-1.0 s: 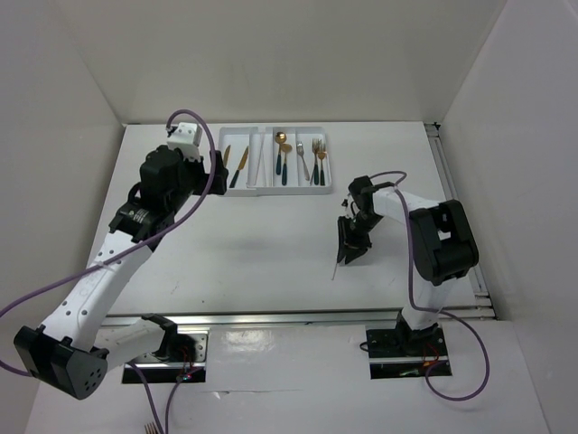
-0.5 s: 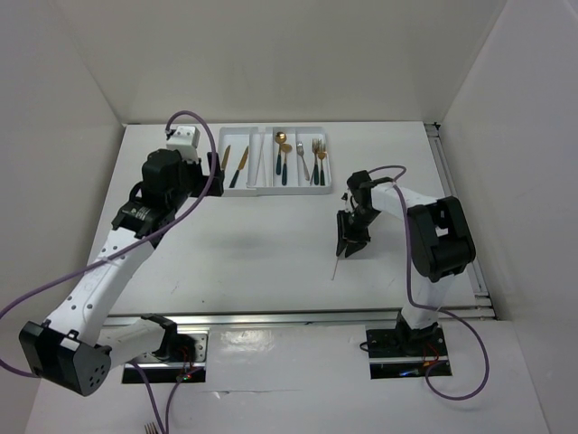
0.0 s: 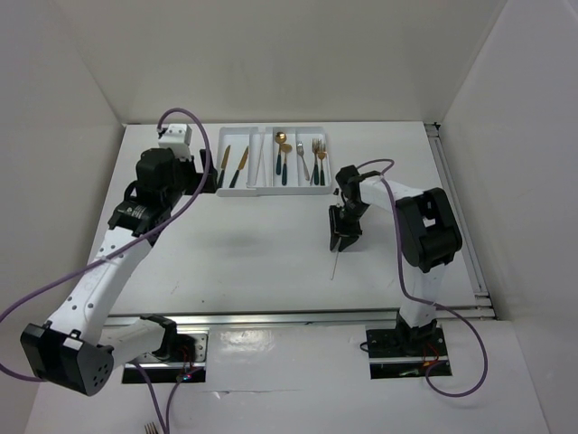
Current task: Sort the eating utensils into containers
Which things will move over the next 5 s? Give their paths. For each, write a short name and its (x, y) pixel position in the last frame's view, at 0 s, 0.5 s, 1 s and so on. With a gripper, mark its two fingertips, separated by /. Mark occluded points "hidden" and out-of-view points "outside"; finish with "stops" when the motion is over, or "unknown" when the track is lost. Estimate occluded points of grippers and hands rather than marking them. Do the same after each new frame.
white chopstick: (338, 252) (338, 252) (342, 253) (346, 254) (352, 258) (344, 249) (328, 232) (303, 196) (273, 153) (266, 145) (265, 161)
robot's left gripper: (184, 170)/(215, 171) (176, 169)/(208, 169) (172, 173)/(204, 172) (166, 173)/(198, 171) (164, 173)/(197, 172) (168, 176)/(200, 175) (173, 178)/(204, 177) (171, 177)/(203, 177) (168, 180)/(199, 178) stops
robot's right gripper: (332, 249)/(339, 250) (336, 247)/(344, 248) (341, 248)/(348, 248) (346, 250)/(352, 250) (352, 254)/(352, 254) (337, 239)/(337, 239) (329, 219)/(329, 219) (276, 168)/(276, 168) (268, 155)/(268, 155) (264, 153)/(264, 153) (262, 166)/(269, 165)

